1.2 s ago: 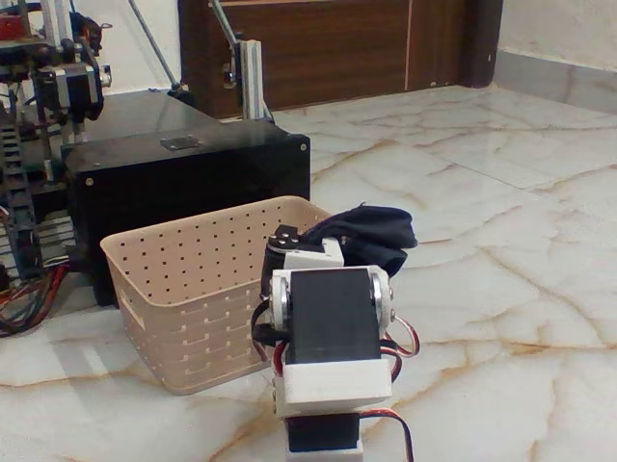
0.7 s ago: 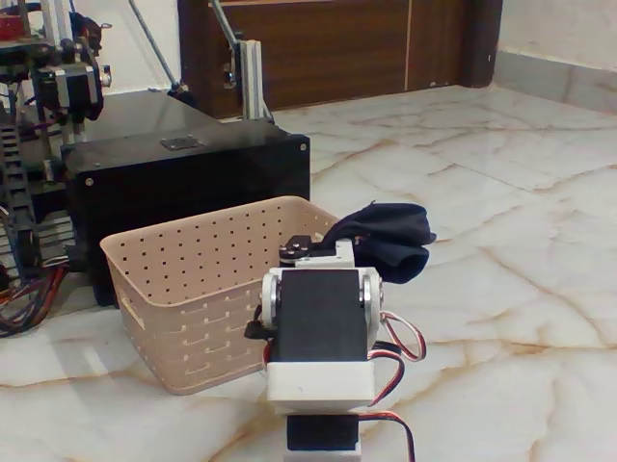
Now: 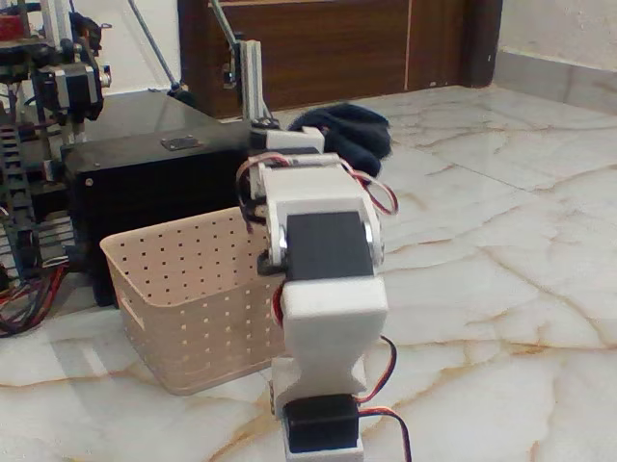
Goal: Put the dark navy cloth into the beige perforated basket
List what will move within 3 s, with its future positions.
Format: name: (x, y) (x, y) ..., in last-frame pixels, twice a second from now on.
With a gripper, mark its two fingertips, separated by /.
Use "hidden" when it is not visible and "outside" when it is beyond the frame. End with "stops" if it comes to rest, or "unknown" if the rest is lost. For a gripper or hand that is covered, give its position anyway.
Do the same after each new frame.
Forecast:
dark navy cloth: (342, 141) (304, 188) (266, 236) (228, 284) stops
robot gripper: (313, 138)/(328, 138) (289, 158)/(310, 156) (265, 177)/(292, 174) (241, 197)/(275, 193) (260, 210)/(292, 210) (278, 223)/(309, 227) (297, 236)/(326, 244)

